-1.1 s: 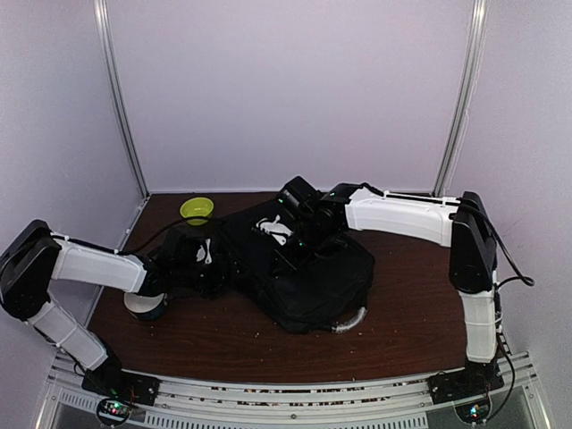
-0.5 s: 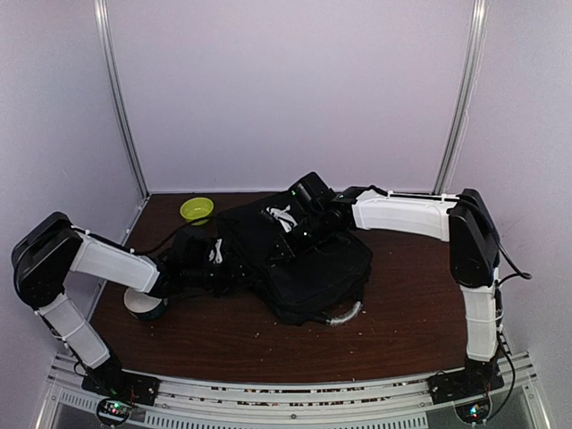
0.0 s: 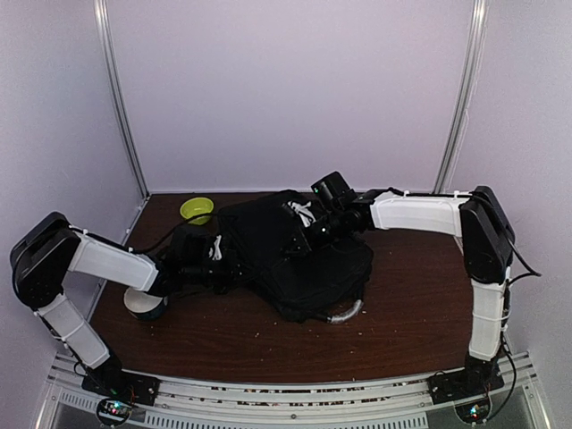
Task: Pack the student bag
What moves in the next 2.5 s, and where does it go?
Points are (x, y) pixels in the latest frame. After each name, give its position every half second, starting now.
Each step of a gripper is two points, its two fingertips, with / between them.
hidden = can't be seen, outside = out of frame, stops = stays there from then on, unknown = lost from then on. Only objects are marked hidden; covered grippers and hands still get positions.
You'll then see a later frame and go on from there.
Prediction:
robot's left gripper: (255, 273)/(256, 273) (246, 274)/(247, 274) (243, 276)/(244, 275) (243, 275)/(244, 274) (216, 249)/(235, 245) (168, 197)/(197, 205)
robot's right gripper: (285, 252)/(285, 252) (319, 236)/(319, 236) (330, 233)/(331, 233) (336, 230)/(336, 230) (364, 198)/(375, 197) (430, 176)/(457, 171)

